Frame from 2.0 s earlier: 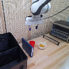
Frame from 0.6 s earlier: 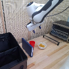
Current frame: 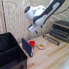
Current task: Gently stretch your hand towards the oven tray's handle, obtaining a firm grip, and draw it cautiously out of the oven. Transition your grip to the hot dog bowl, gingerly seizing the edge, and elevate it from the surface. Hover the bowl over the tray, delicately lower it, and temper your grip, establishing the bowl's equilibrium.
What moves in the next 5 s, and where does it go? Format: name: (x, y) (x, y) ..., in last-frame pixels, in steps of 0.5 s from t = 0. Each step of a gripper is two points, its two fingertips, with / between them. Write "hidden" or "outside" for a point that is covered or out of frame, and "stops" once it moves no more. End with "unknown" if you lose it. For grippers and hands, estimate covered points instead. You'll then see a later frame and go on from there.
gripper: (42, 28)/(37, 32) (43, 27)/(39, 31) (45, 26)/(41, 31) (48, 26)/(46, 31) (51, 27)/(49, 32) (53, 26)/(51, 31) (56, 28)/(54, 33) (60, 29)/(57, 34) (62, 31)/(59, 35) (62, 32)/(60, 35) (61, 32)/(61, 32)

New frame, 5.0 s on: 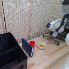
metal oven tray: (62, 31) (62, 31) (60, 32) (58, 32) stops
gripper: (61, 32)/(61, 32) (59, 33)/(59, 33) (56, 34)/(56, 34) (54, 35)/(54, 36) (54, 34)/(52, 38) (54, 31)/(51, 35) (56, 29)/(52, 33) (58, 28)/(53, 32) (57, 28)/(51, 31) (55, 31)/(49, 33) (53, 36)/(46, 38)

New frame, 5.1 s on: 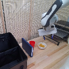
white bowl with hot dog: (42, 46) (42, 46) (42, 46) (42, 46) (42, 44) (41, 39) (39, 33) (40, 29) (45, 27) (49, 26) (53, 26)
gripper: (52, 38)/(46, 39) (50, 42)/(44, 43) (50, 45)/(44, 46) (48, 46)/(46, 46) (47, 44)/(46, 44) (46, 38)/(45, 38) (44, 33)/(44, 33) (44, 29)/(44, 29) (49, 27)/(48, 27) (54, 26)/(53, 26) (57, 27)/(57, 27)

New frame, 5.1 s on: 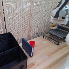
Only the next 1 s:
white bowl with hot dog: (54, 26) (57, 28) (57, 30)
gripper: (58, 27)/(58, 27) (63, 28)/(62, 28) (62, 31)/(62, 31)

